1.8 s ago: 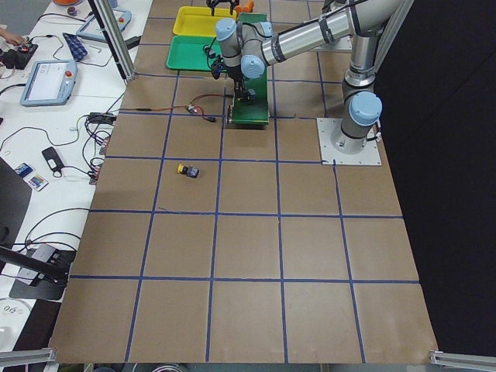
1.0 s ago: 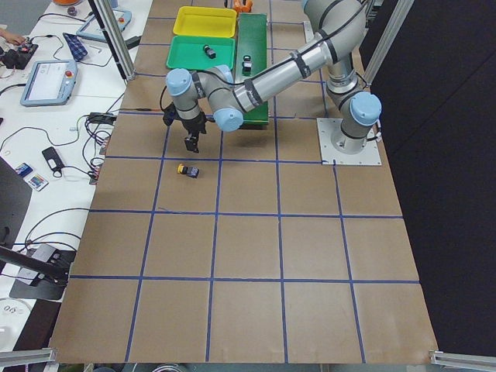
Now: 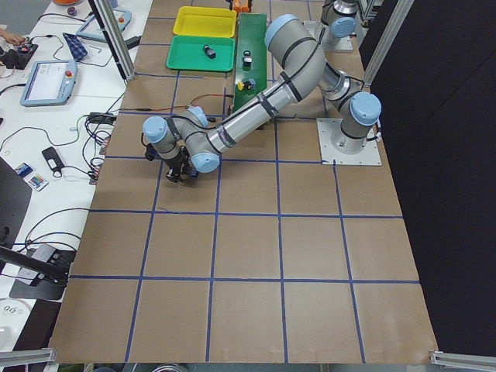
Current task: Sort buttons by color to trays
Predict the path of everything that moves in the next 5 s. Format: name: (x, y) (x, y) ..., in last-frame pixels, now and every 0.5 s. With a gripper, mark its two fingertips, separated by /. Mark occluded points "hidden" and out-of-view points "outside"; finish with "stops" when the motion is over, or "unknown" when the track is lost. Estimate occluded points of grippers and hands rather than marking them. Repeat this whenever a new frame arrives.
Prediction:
yellow push button: (188, 170) (200, 149) (213, 127) (227, 111) (243, 101) (248, 96) (248, 96) (247, 95) (247, 92) (247, 89) (247, 86)
yellow push button: (246, 84) hidden hidden hidden hidden hidden hidden (247, 67) (247, 66) (247, 63) (247, 61)
green push button: (246, 59) (246, 56) (246, 54) hidden hidden hidden hidden hidden hidden hidden (213, 24)
robot's left gripper: (180, 181)/(188, 164) (186, 170)/(189, 164) (207, 139)/(209, 133) (233, 110)/(233, 105) (244, 104)/(244, 99) (243, 107)/(243, 97) (237, 94)/(237, 79) (244, 67)/(243, 52) (247, 63)/(246, 48) (245, 61)/(245, 46) (242, 59)/(242, 44)
robot's right gripper: (232, 12)/(249, 10) (234, 16)/(250, 13) (237, 23)/(254, 20) (237, 32)/(253, 28) (238, 42)/(254, 38) (239, 44)/(255, 41) (239, 46)/(255, 42) (242, 48)/(253, 45) (241, 45)/(249, 43) (228, 31)/(236, 31) (212, 26)/(218, 27)

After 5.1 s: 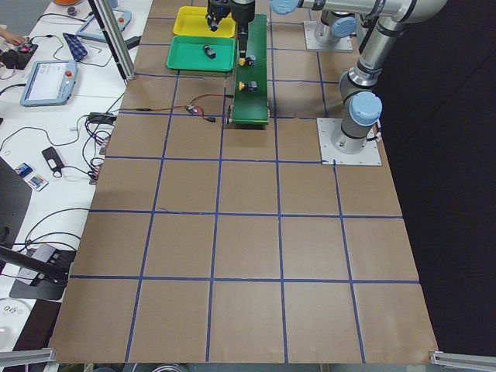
yellow push button: (247, 86) (247, 84) (247, 81) (247, 79) (247, 76) (248, 74) (248, 72) (248, 70) (248, 68) (248, 66) (248, 63)
yellow push button: (247, 60) (247, 58) (247, 56) (247, 54) (247, 52) (247, 50) (247, 48) (247, 46) (233, 34) (207, 16) (205, 18)
green push button: (213, 24) (210, 58) (210, 62) stops
robot's left gripper: (243, 58)/(243, 43) (244, 58)/(244, 43) (251, 60)/(251, 45) (246, 62)/(243, 47) (249, 57)/(246, 42) (246, 57)/(242, 41) (237, 59)/(234, 43) (234, 60)/(231, 44) (234, 62)/(232, 46) stops
robot's right gripper: (210, 26)/(216, 26) (207, 22)/(218, 24) (216, 26)/(228, 27) (235, 31)/(243, 24) (243, 35)/(242, 26) (247, 43)/(246, 34) (251, 51)/(250, 42) (254, 52)/(253, 46) (250, 45)/(250, 41) (226, 23)/(227, 19) (206, 12)/(209, 8)

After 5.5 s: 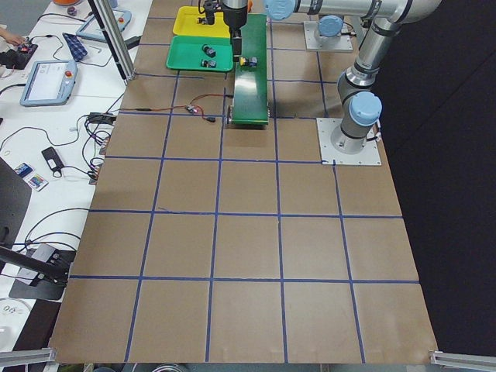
yellow push button: (248, 61) (248, 59) (248, 57) (248, 56) (249, 54) (240, 41) (224, 21) (216, 15) (211, 15) (209, 20) (208, 25)
robot's left gripper: (237, 61)/(234, 46) (240, 64)/(237, 48) (241, 58)/(238, 42) (243, 52)/(241, 36) (244, 58)/(241, 43) (245, 59)/(242, 44) (246, 59)/(243, 44) (247, 59)/(244, 43) (243, 59)/(240, 44) (238, 59)/(235, 44) (237, 59)/(235, 44)
robot's right gripper: (211, 5)/outside (229, 3)/outside (237, 21)/(239, 14) (242, 42)/(245, 34) (246, 50)/(249, 41) (249, 57)/(251, 48) (247, 52)/(248, 48) (233, 34)/(234, 30) (211, 21)/(213, 17) (213, 14)/(217, 5) (230, 2)/outside

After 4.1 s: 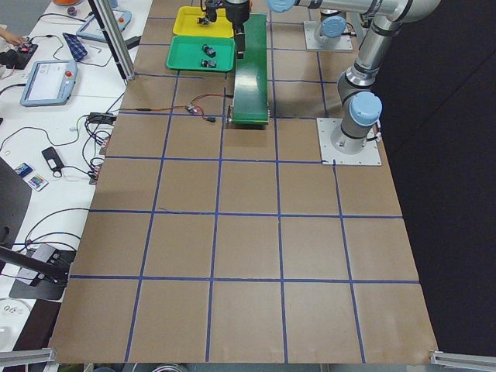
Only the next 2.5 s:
yellow push button: (210, 16) (209, 21) (208, 26) stops
robot's right gripper: (209, 20)/(211, 15) (216, 11)/(220, 2) outside (246, 5)/outside (248, 0)/outside outside

